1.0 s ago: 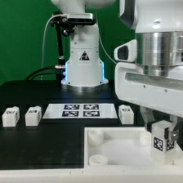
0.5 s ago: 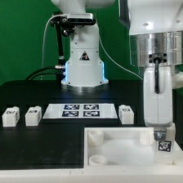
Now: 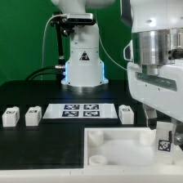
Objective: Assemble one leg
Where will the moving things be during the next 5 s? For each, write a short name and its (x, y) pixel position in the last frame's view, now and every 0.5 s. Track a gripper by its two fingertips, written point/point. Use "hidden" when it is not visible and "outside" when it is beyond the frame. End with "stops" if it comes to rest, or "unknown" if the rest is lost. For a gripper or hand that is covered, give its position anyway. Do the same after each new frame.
gripper: (155, 129)/(175, 140) (147, 131)/(181, 139) (153, 136)/outside (156, 135)/(172, 140) (161, 131)/(160, 139) (153, 129)/(166, 144) (142, 132)/(179, 143) (143, 134)/outside (155, 135)/(171, 139) (156, 135)/(162, 141) (158, 135)/(155, 139)

